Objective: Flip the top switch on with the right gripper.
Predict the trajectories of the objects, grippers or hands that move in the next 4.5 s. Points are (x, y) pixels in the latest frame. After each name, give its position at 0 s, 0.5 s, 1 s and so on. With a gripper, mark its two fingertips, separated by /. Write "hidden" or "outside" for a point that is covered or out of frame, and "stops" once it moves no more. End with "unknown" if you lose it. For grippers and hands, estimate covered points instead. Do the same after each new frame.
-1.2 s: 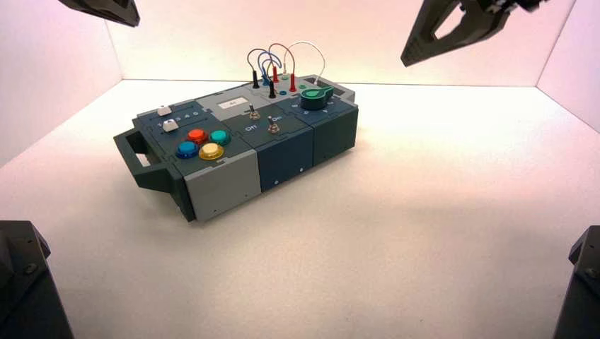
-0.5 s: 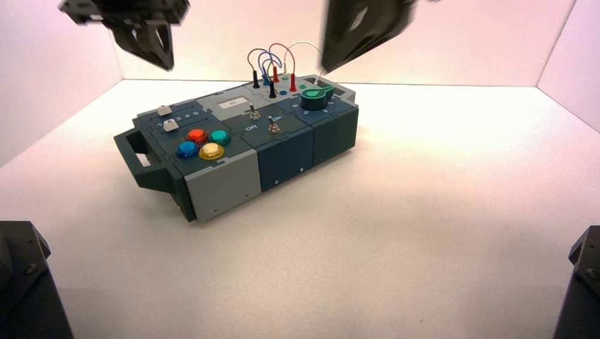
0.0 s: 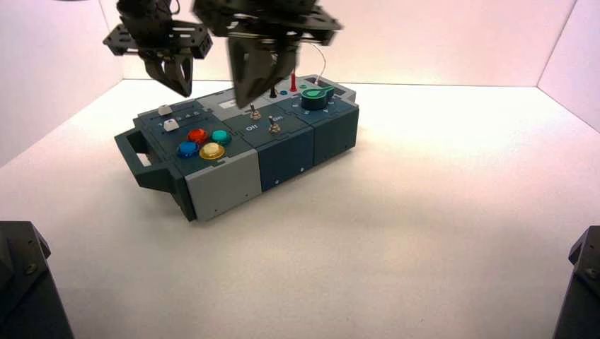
left gripper: (186, 96)/(189, 96) (188, 105)/(192, 104) (194, 101)/(198, 100) stops
right gripper: (237, 106)/(242, 108) (217, 108)/(221, 109) (237, 102)/(241, 103) (233, 108)/(235, 109) (236, 115)/(239, 116) (246, 112)/(250, 113) (244, 111)/(247, 112) (244, 111)/(247, 111) (249, 110)/(253, 111) (252, 110)/(256, 111)

